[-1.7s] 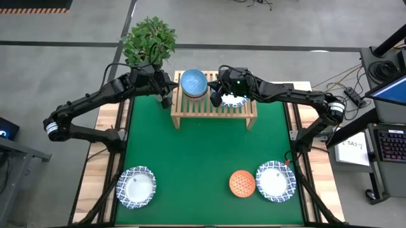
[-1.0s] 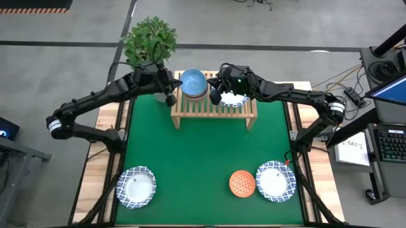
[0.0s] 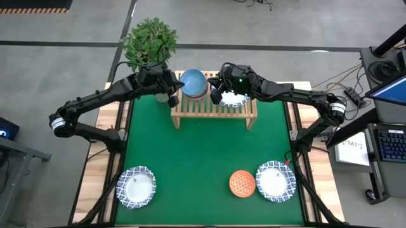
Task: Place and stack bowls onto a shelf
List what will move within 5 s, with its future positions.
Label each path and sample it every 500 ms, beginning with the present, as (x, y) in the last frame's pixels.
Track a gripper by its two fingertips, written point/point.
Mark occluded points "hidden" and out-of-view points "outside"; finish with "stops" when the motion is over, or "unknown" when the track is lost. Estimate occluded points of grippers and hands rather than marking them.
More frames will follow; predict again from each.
blue and white patterned plate: (276, 181) (276, 181) (276, 181) (276, 181) (276, 181) (276, 181) (275, 181) (275, 182) (275, 170) (263, 154) (249, 140)
robot's left gripper: (184, 84)/(184, 84) (179, 86)/(179, 86) (176, 102)/(176, 102) (170, 108)/(170, 108) (167, 107)/(167, 107) (166, 96)/(166, 96) stops
robot's right gripper: (208, 79)/(208, 79) (207, 90)/(207, 90) (218, 123)/(218, 123) (246, 155)/(246, 155) (256, 168)/(263, 167) (261, 174)/(271, 174) (259, 173)/(268, 173) (257, 170)/(266, 170) (259, 168)/(260, 168) (250, 154)/(250, 154) (239, 147)/(239, 147)

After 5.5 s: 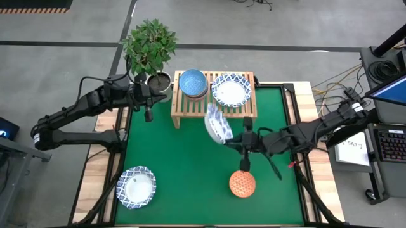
blue and white patterned plate: (219, 124) (237, 81) (236, 81) (235, 80) (232, 83) (231, 88) stops
robot's left gripper: (167, 95)/(167, 95) (169, 96)/(169, 96) (170, 97)/(170, 97) (170, 97)/(170, 97) (170, 97)/(170, 97) (170, 97)/(170, 97) (178, 98)/(178, 98) (180, 97)/(180, 97) stops
robot's right gripper: (222, 143)/(223, 143) (232, 101)/(232, 101) (231, 96)/(231, 96) (229, 97)/(229, 97) (229, 98)/(231, 93) (222, 101)/(224, 95) (211, 92)/(211, 90) (207, 94)/(207, 94) (207, 94)/(207, 94) (208, 93)/(208, 93) (209, 88)/(209, 88)

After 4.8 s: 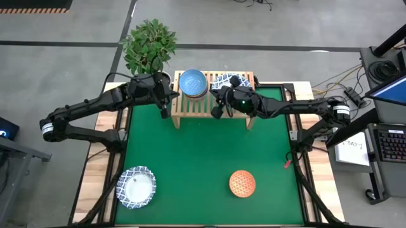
orange patterned bowl: (242, 184) (242, 184) (242, 184) (242, 184) (242, 184) (242, 184) (242, 184) (242, 184) (242, 184) (238, 187) (221, 161)
robot's right gripper: (209, 90)/(209, 90) (209, 86)/(209, 86) (208, 79)/(208, 79) (205, 115)/(205, 115) (213, 134)/(213, 129) (216, 144)/(217, 136) (230, 161)/(232, 155) (238, 175)/(238, 169) (238, 179)/(239, 174) (238, 178)/(238, 178) (223, 155)/(223, 155)

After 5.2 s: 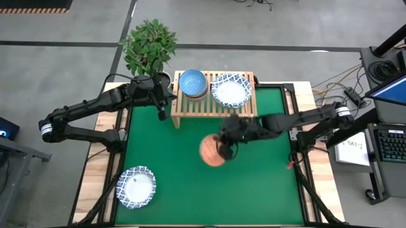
orange patterned bowl: (214, 150) (204, 97) (196, 79) stops
robot's left gripper: (177, 97)/(177, 97) (177, 96)/(177, 96) (176, 95)/(176, 95) (176, 96)/(176, 96) (176, 95)/(176, 95) (176, 95)/(176, 95) (177, 94)/(177, 94) (176, 95)/(176, 95) (177, 95)/(177, 95) (178, 91)/(178, 91) (183, 90)/(183, 90)
robot's right gripper: (214, 139)/(214, 139) (209, 85)/(209, 85) (202, 68)/(202, 68) (200, 67)/(200, 66) (200, 67)/(200, 67) (200, 68)/(201, 67) (199, 68)/(202, 65) (200, 65)/(203, 61) (204, 75)/(205, 72) (208, 86)/(209, 84) (209, 88)/(210, 86)

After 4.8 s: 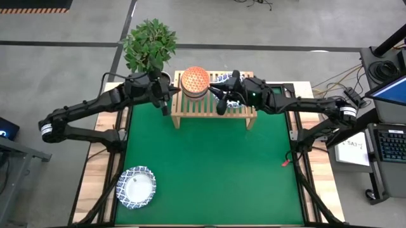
blue and white patterned plate: (136, 187) (136, 187) (136, 187) (136, 187) (136, 187) (136, 187) (136, 187) (140, 188) (161, 172) (197, 125) (217, 93)
robot's left gripper: (180, 89)/(180, 89) (184, 89)/(184, 89) (184, 89)/(184, 89) (181, 87)/(181, 87) (164, 118)/(164, 118) (151, 146)/(150, 151) (149, 165)/(147, 173) (149, 169)/(148, 173) (159, 170)/(159, 170) (188, 123)/(188, 123) (195, 82)/(195, 82)
robot's right gripper: (208, 87)/(209, 85) (210, 87)/(212, 84) (211, 85)/(212, 83) (212, 83)/(213, 81) (212, 94)/(213, 91) (217, 113)/(217, 110) (229, 126)/(229, 123) (234, 127)/(235, 124) (236, 127)/(236, 124) (236, 127)/(236, 124) (244, 139)/(244, 136)

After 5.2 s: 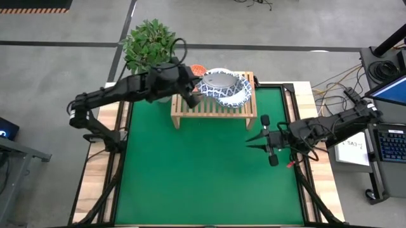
blue and white patterned plate: (220, 83) (223, 76) (210, 114) (200, 149) (199, 162) (199, 162) (199, 162) (198, 163) (201, 157) (215, 127) (229, 97)
robot's left gripper: (201, 77)/(201, 77) (203, 71)/(203, 71) (205, 75)/(206, 76) (204, 77)/(205, 78) (186, 109)/(186, 109) (166, 113)/(166, 114) (160, 114)/(160, 114) (161, 115)/(161, 115) (161, 115)/(161, 115) (161, 112)/(161, 112) (161, 111)/(161, 111)
robot's right gripper: (246, 145)/(245, 142) (246, 146)/(246, 143) (246, 146)/(246, 143) (245, 145)/(245, 142) (230, 136)/(230, 133) (222, 144)/(225, 141) (214, 151)/(219, 147) (208, 155)/(210, 152) (210, 145)/(210, 145) (251, 81)/(251, 81) (247, 77)/(248, 77)

